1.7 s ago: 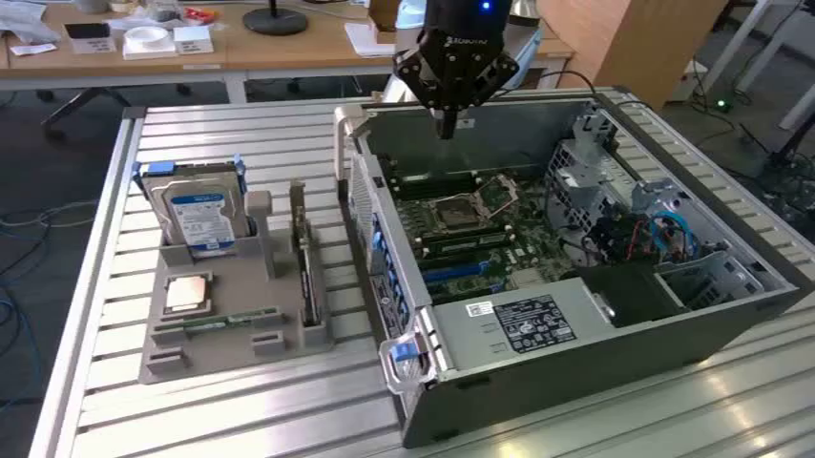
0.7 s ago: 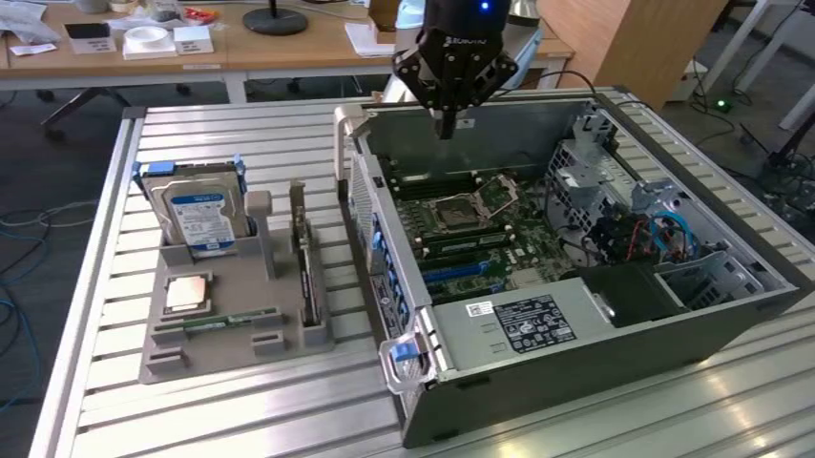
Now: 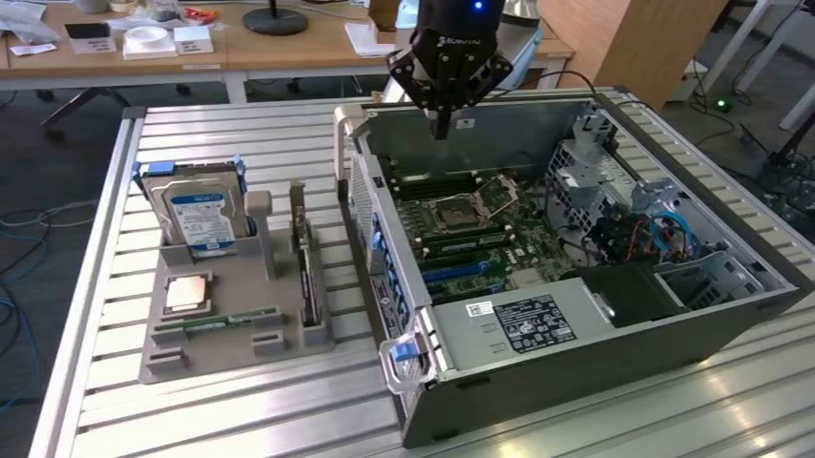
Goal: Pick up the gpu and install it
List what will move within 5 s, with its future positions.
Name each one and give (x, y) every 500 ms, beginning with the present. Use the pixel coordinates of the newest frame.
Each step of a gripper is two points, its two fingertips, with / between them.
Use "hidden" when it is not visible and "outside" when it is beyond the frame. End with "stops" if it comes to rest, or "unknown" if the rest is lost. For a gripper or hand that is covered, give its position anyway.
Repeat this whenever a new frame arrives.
gripper: (437, 135)/(437, 135) (432, 135)/(431, 135) (426, 136)/(426, 136) (422, 136)/(422, 136) (418, 137)/(417, 137) (413, 137)/(413, 137) (408, 138)/(408, 138) (404, 138)/(403, 138) (399, 138)/(399, 138) (396, 139)/(395, 139) (392, 139)/(392, 139)

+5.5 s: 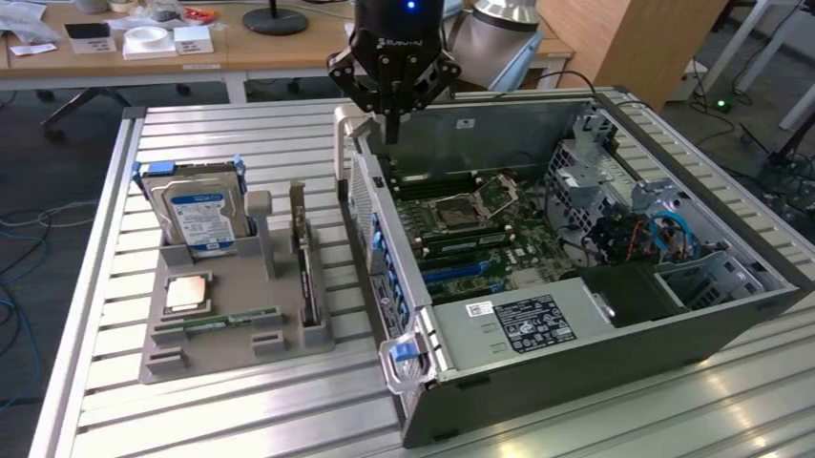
gripper: (389, 140)/(388, 140) (384, 140)/(384, 140) (380, 140)/(380, 141) (376, 141)/(375, 141) (371, 141)/(371, 142) (363, 142)/(362, 142) (355, 143)/(354, 143) (347, 144)/(347, 144) (340, 145)/(339, 145) (332, 145)/(332, 145) (326, 146)/(325, 146)

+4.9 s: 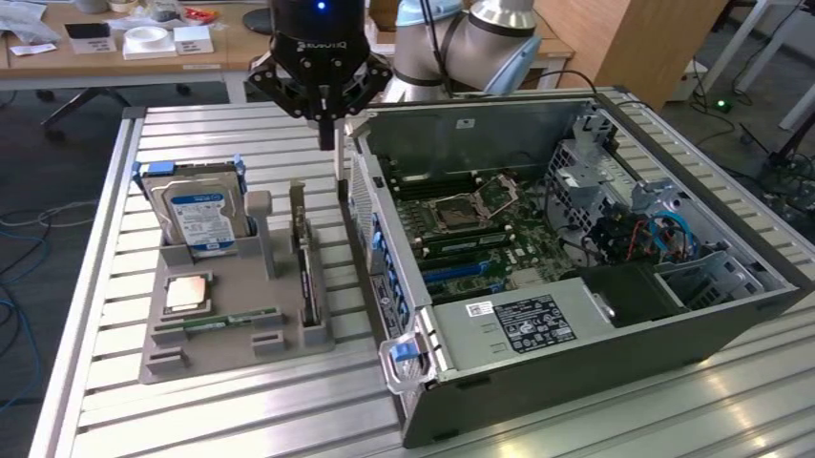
gripper: (327, 146)/(326, 146) (325, 146)/(324, 146) (323, 146)/(322, 146) (317, 147)/(316, 147) (310, 148)/(310, 148) (306, 148)/(305, 148) (303, 148)/(303, 148) stops

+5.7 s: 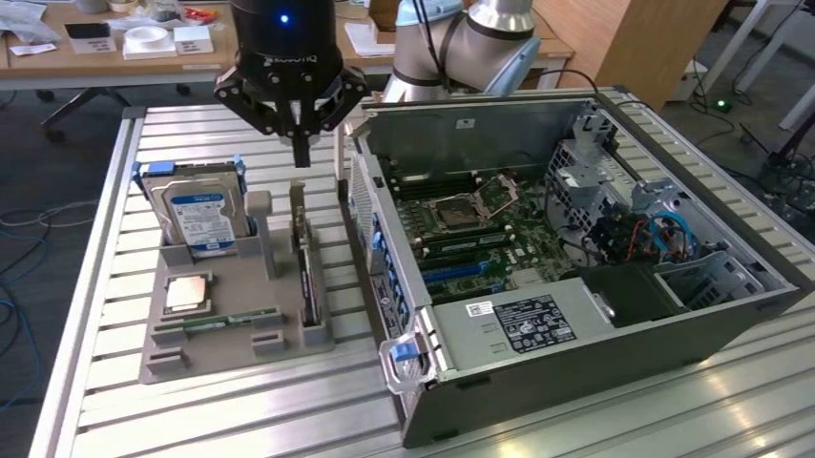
gripper: (302, 162)/(302, 162) (302, 169)/(301, 169) (300, 175)/(300, 175) (295, 176)/(294, 176) (292, 178)/(291, 178) (292, 180)/(291, 180) (292, 180)/(292, 180) (292, 180)/(291, 180) (296, 180)/(288, 181) (305, 179)/(278, 181) (312, 178)/(271, 181)

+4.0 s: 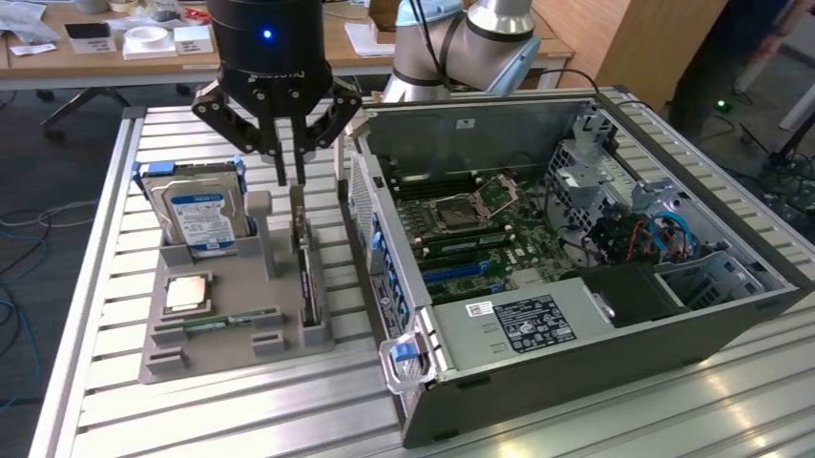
gripper: (296, 180)/(288, 181) (305, 179)/(278, 181) (312, 178)/(271, 181) (312, 183)/(272, 185) (313, 189)/(273, 192) (313, 196)/(274, 199) (313, 201)/(275, 204) (311, 201)/(273, 204) (309, 205)/(271, 208) (310, 212)/(272, 215) (310, 217)/(273, 220)

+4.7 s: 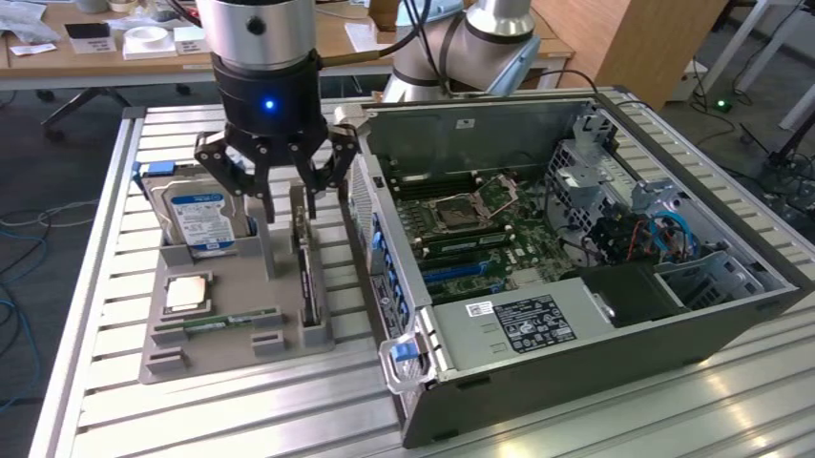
gripper: (310, 214)/(272, 217) (310, 217)/(273, 220) (310, 217)/(273, 220) (310, 220)/(273, 223) (311, 224)/(274, 228) (311, 227)/(275, 230) (311, 228)/(275, 232) (311, 232)/(275, 235) stops

